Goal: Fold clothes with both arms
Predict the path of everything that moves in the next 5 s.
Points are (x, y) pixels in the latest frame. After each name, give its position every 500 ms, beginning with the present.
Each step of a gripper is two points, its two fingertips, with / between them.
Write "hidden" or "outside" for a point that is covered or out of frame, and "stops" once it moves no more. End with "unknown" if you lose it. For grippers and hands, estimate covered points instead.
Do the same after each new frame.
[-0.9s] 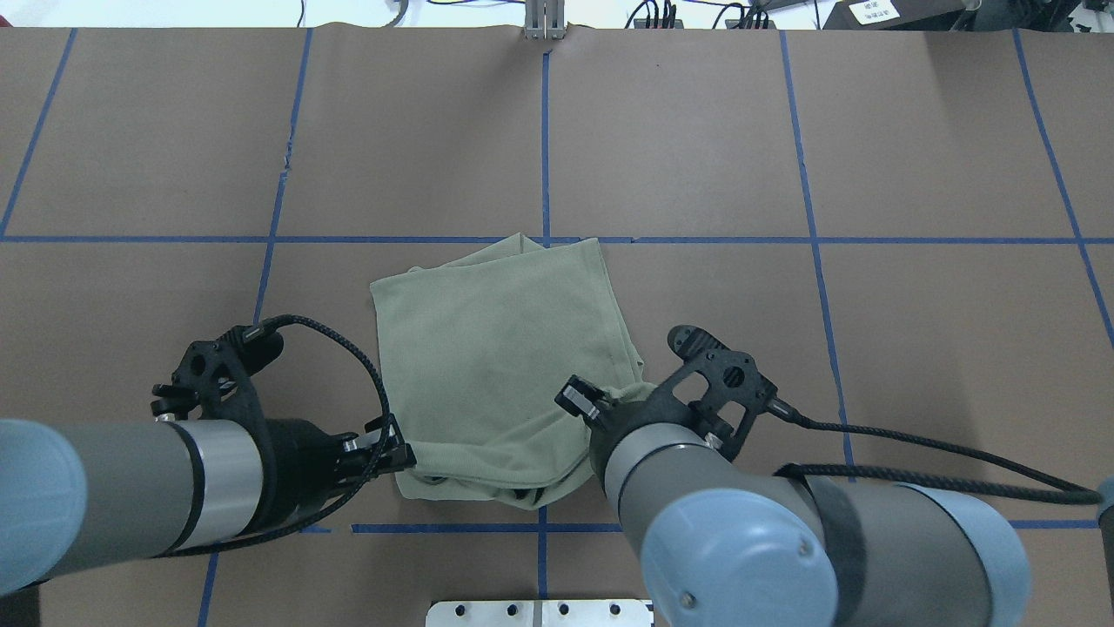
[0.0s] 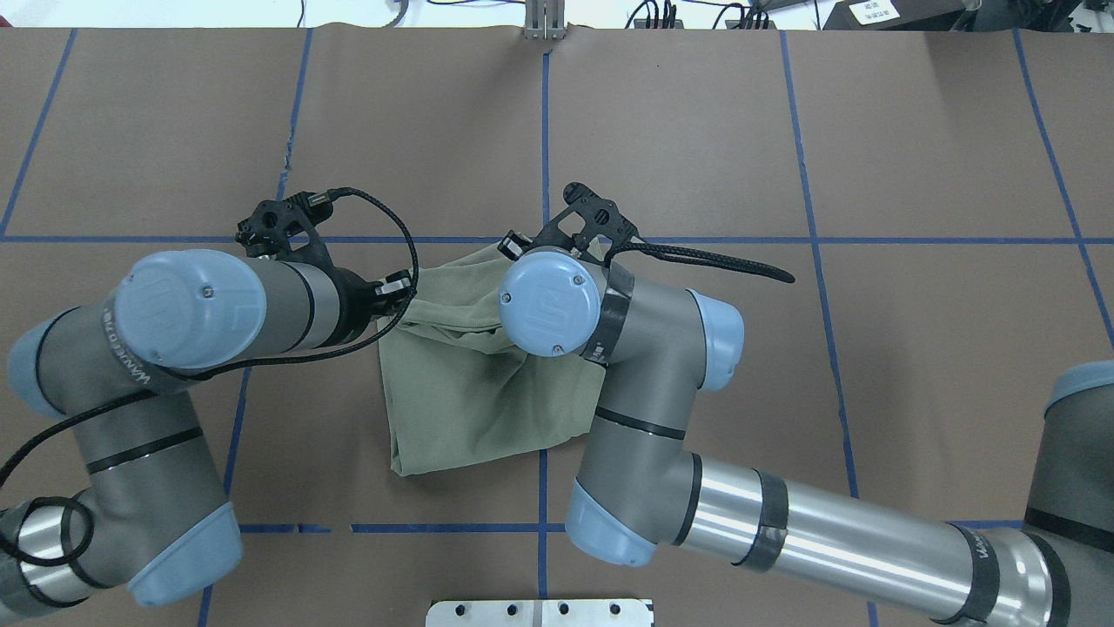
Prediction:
olive green shirt: (498, 357) (498, 347) (500, 333) (501, 326) (501, 326) (501, 326) (502, 324) (504, 322) (506, 320) (522, 303) (524, 301)
robot's left gripper: (395, 305)/(397, 304) (392, 284)/(394, 283) (387, 278)/(390, 277) (381, 275)/(395, 271) (339, 262)/(402, 253) (334, 259)/(399, 251) (334, 261)/(399, 252) (334, 262)/(399, 254) (333, 262)/(398, 254) (331, 264)/(395, 256) (325, 267)/(391, 260)
robot's right gripper: (547, 265)/(549, 267) (551, 248)/(553, 250) (559, 235)/(562, 237) (551, 218)/(575, 232) (514, 247)/(574, 260) (515, 239)/(575, 255) (530, 227)/(576, 243) (534, 241)/(561, 252) (566, 210)/(567, 211) (579, 191)/(590, 196) (540, 163)/(592, 177)

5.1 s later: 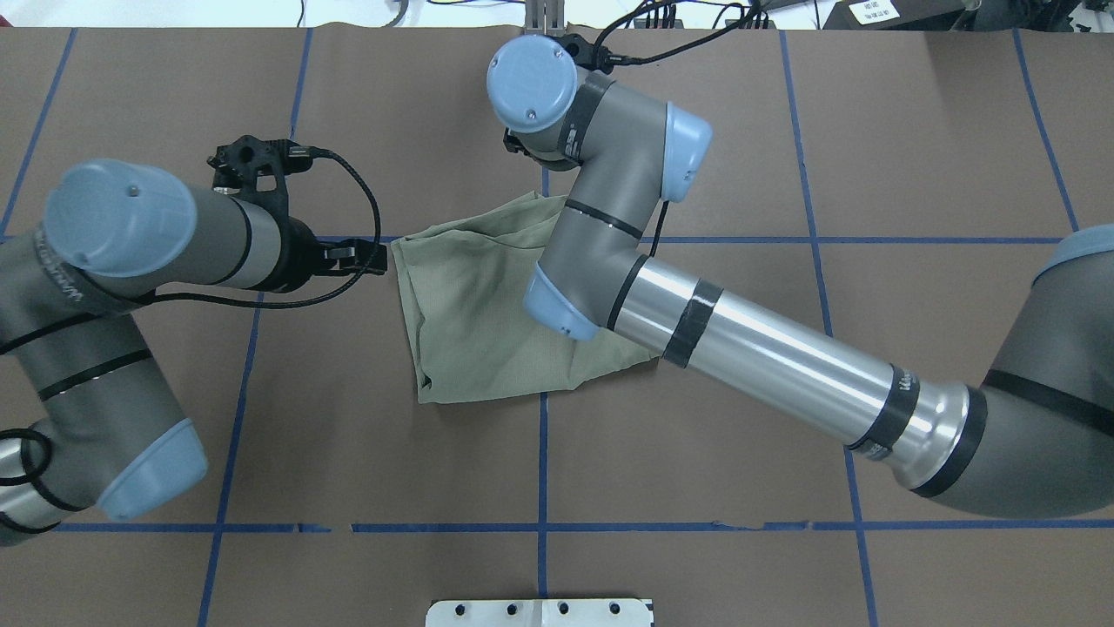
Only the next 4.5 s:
robot's left gripper: (312, 269)/(379, 265) (149, 231)/(228, 251) outside outside outside outside stops
robot's right gripper: (542, 155)/(602, 168) (664, 135)/(737, 126) (986, 150)/(1061, 118) outside outside outside stops

